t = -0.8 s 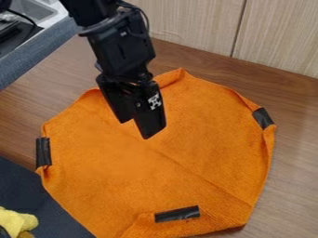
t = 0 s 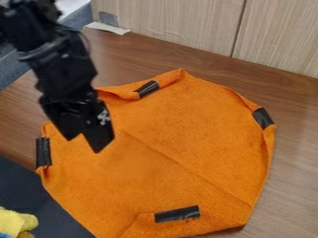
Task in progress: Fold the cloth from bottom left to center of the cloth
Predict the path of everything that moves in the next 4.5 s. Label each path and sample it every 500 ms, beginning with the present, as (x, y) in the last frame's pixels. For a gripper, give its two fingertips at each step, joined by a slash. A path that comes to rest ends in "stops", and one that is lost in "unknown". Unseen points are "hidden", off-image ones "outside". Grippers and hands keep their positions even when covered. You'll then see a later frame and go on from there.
orange cloth with black tape: (158, 155) (158, 155) (158, 155) (158, 155) (158, 155) (168, 153) (190, 152) (199, 148) (204, 147) (203, 148)
black robot gripper: (69, 139)/(98, 151) (49, 146)/(82, 152) (30, 153)/(66, 154) (33, 159)/(56, 158) (45, 161)/(53, 160) (70, 129)/(78, 128) (138, 104)/(145, 102) (190, 118)/(197, 117) (205, 131)/(213, 130) (198, 137)/(223, 136)

